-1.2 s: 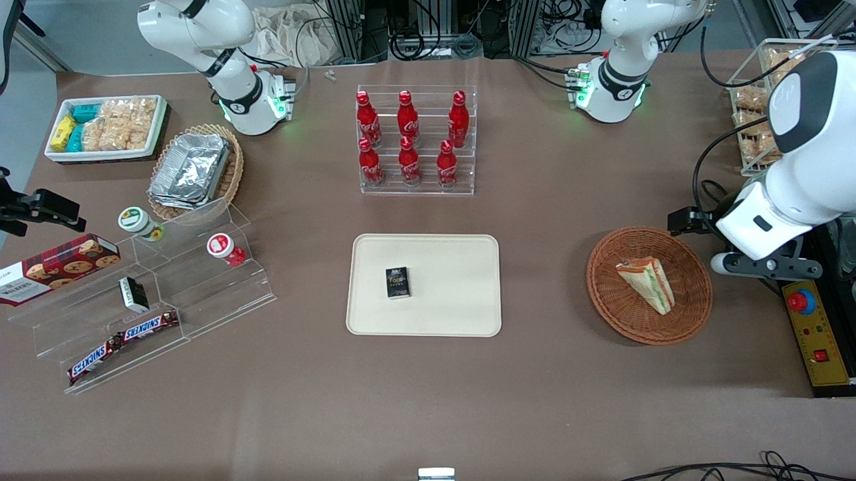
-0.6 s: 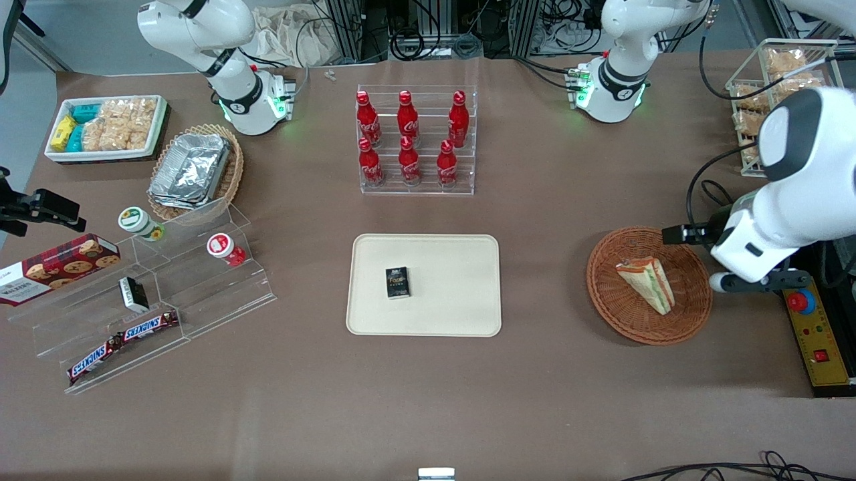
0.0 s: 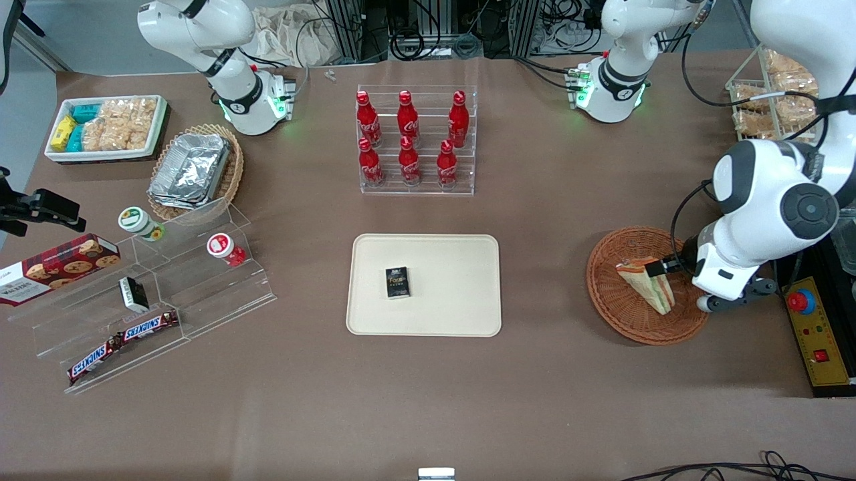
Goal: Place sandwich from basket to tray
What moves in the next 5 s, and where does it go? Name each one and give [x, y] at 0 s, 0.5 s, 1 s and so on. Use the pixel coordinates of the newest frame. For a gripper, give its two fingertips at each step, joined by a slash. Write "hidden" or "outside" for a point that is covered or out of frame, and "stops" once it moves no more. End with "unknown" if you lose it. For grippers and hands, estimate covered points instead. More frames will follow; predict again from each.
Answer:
wrapped triangular sandwich: [649, 282] [649, 282] [649, 282] [652, 282] [656, 282] [626, 279] [574, 275] hidden hidden hidden hidden
gripper: [654, 277]/[692, 264] [648, 280]/[682, 266] [639, 283]/[671, 268] [641, 288]/[668, 272] [650, 285]/[660, 279] [646, 275]/[653, 272] [541, 270]/[549, 269] [488, 280]/[495, 279] [473, 282]/[490, 280] [476, 294]/[515, 288] [565, 267]/[613, 260]

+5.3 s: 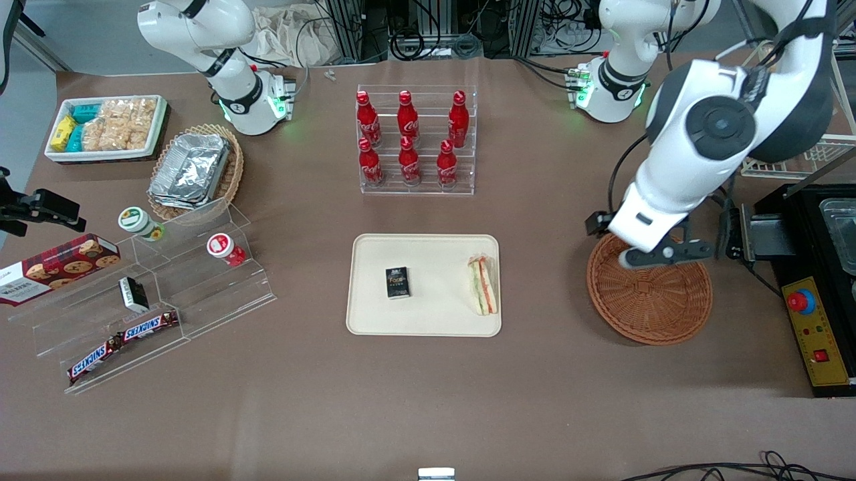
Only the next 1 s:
gripper: [600, 241]/[648, 235] [627, 237]/[674, 230] [667, 228]/[717, 228]

